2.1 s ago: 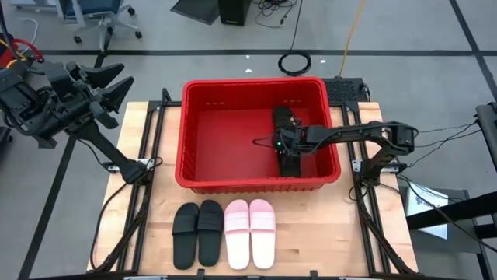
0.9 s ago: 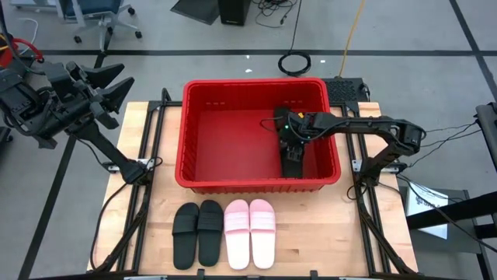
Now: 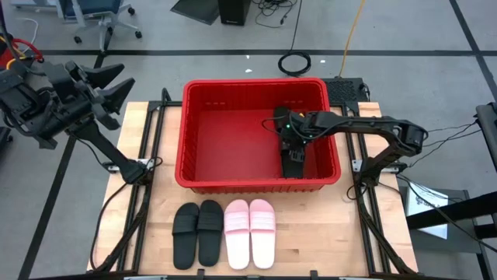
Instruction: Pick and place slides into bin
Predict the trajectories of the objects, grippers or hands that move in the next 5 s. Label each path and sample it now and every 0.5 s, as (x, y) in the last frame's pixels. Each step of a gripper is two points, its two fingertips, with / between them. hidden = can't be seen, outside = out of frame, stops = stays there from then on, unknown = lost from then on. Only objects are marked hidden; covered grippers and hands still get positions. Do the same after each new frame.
black slide: (292, 152) (290, 159) stops
robot's left gripper: (126, 68)/(136, 81) (126, 68)/(137, 81) (126, 68)/(137, 81) (126, 68)/(137, 81) (126, 68)/(137, 81) (126, 68)/(137, 81) (128, 69)/(137, 84) (132, 74)/(140, 91) (137, 87)/(142, 106) (143, 95)/(148, 113) (154, 108)/(159, 127)
robot's right gripper: (287, 153)/(290, 137) (285, 158)/(286, 142) (283, 160)/(284, 144) (285, 139)/(290, 125) (283, 144)/(288, 131) (283, 133)/(289, 120) (272, 105)/(278, 96) (285, 101)/(277, 90) (281, 189)/(269, 177) (293, 217)/(290, 201) (290, 221)/(288, 204)

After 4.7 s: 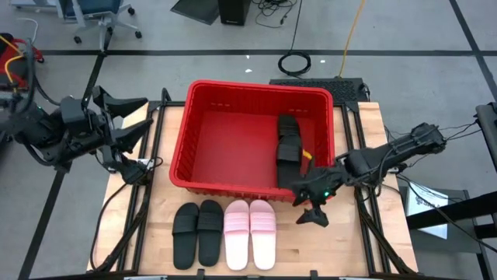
black slide: (289, 163) (288, 158) (289, 152) stops
robot's left gripper: (148, 100)/(153, 119) (157, 112)/(163, 132) (158, 114)/(164, 133) (159, 114)/(164, 134) (159, 119)/(163, 140) (153, 132)/(154, 155) (149, 140)/(148, 164) stops
robot's right gripper: (295, 224)/(291, 208) (285, 210)/(286, 193) (280, 216)/(277, 200) (295, 206)/(274, 189) (283, 234)/(270, 205) (247, 249)/(245, 224) (256, 242)/(254, 223) (262, 234)/(262, 216) (257, 217)/(259, 200) (259, 211)/(260, 205) (261, 215)/(262, 215)

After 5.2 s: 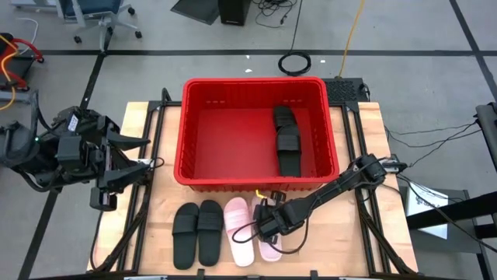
pink slide: (266, 228) (273, 243) (276, 207) (288, 94) (300, 59) (292, 79) (288, 100) (266, 112) (260, 125) stops
robot's left gripper: (150, 141)/(150, 165) (151, 144)/(150, 168) (148, 144)/(143, 168) (135, 109)/(131, 129) (133, 88)/(136, 107) (138, 83)/(143, 100) (136, 80)/(142, 97) stops
robot's right gripper: (264, 219)/(264, 219) (264, 237)/(264, 237) (276, 193)/(276, 193) (312, 60)/(312, 60) (314, 41)/(314, 41) (283, 59)/(283, 59) (284, 77)/(284, 77) (264, 98)/(264, 98) (258, 108)/(258, 108) (260, 113)/(261, 112) (261, 107)/(261, 107)

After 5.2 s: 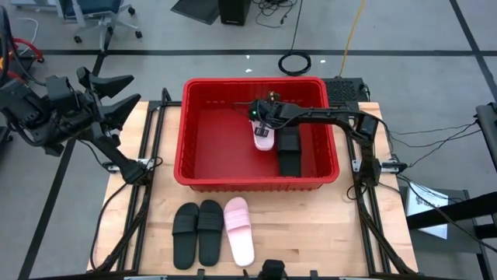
pink slide: (262, 124) (261, 129) (261, 131) (261, 132) stops
robot's left gripper: (133, 77)/(139, 94) (132, 76)/(139, 93) (132, 76)/(139, 93) (133, 76)/(139, 93) (133, 76)/(139, 93) (134, 77)/(140, 95) (131, 74)/(138, 93) (126, 76)/(132, 97) (127, 111)/(127, 137) (131, 137)/(130, 164) (131, 148)/(131, 174)
robot's right gripper: (260, 109)/(260, 108) (259, 115)/(259, 115) (259, 119)/(259, 118) (256, 125)/(257, 119) (258, 126)/(260, 115) (255, 124)/(258, 113) (239, 93)/(247, 85) (253, 85)/(254, 73) (289, 118)/(284, 96) (281, 163)/(272, 136) (241, 215)/(234, 193)

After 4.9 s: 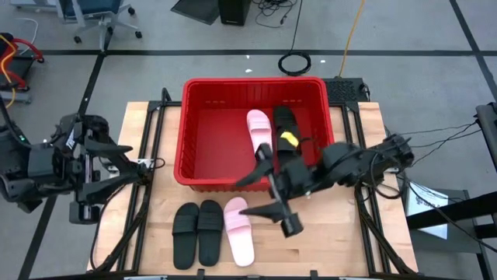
pink slide: (239, 231) (239, 231) (239, 231) (239, 231) (241, 228) (243, 229) (245, 230) (259, 219) (289, 180) (299, 147) (279, 126)
robot's right gripper: (246, 208)/(238, 184) (235, 234)/(233, 215) (230, 241)/(228, 227) (235, 238)/(233, 225) (242, 222)/(241, 210) (238, 216)/(238, 211) (238, 219)/(238, 218) (245, 205)/(245, 205) (286, 153)/(286, 153) (308, 119)/(308, 119) (278, 102)/(278, 102)

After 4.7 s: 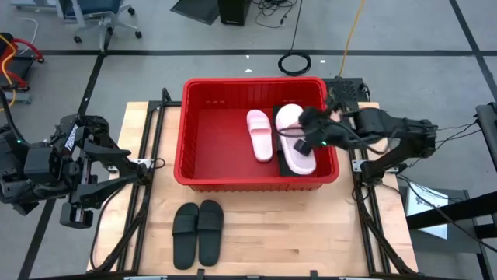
pink slide: (295, 139) (268, 117) (262, 135) (252, 147) (257, 150) (262, 151) stops
robot's left gripper: (130, 152)/(128, 178) (131, 150)/(131, 174) (128, 141)/(128, 165) (126, 134)/(126, 158) (125, 128)/(125, 151) (124, 125)/(124, 149) (123, 121)/(123, 145) (123, 121)/(123, 144) (124, 123)/(123, 146) (126, 132)/(128, 157) (134, 165)/(139, 190)
robot's right gripper: (298, 116)/(298, 116) (272, 93)/(272, 93) (263, 114)/(263, 114) (253, 127)/(253, 127) (259, 133)/(259, 133) (264, 136)/(264, 136) (265, 136)/(265, 135) (262, 146)/(265, 140) (261, 148)/(267, 135) (254, 133)/(262, 122) (247, 125)/(251, 114)

